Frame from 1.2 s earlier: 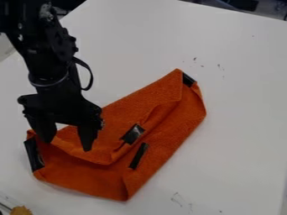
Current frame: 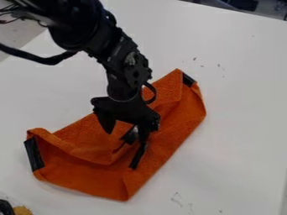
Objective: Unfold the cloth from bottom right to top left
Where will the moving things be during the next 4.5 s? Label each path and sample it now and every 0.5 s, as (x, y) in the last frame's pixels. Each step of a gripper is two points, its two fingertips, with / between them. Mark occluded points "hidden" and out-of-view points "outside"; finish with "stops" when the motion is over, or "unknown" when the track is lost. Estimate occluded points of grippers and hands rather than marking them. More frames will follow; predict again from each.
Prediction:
orange cloth with black tape: (122, 140) (122, 140) (122, 140) (119, 136) (115, 132) (112, 128) (107, 122) (102, 116) stops
black robot gripper: (109, 133)/(143, 142) (114, 134)/(143, 141) (129, 140)/(135, 140) (112, 120)/(117, 119) (94, 99)/(99, 98) (77, 78)/(82, 77) (69, 64)/(79, 67) (63, 53)/(80, 60) (56, 53)/(78, 61) (69, 69)/(93, 77)

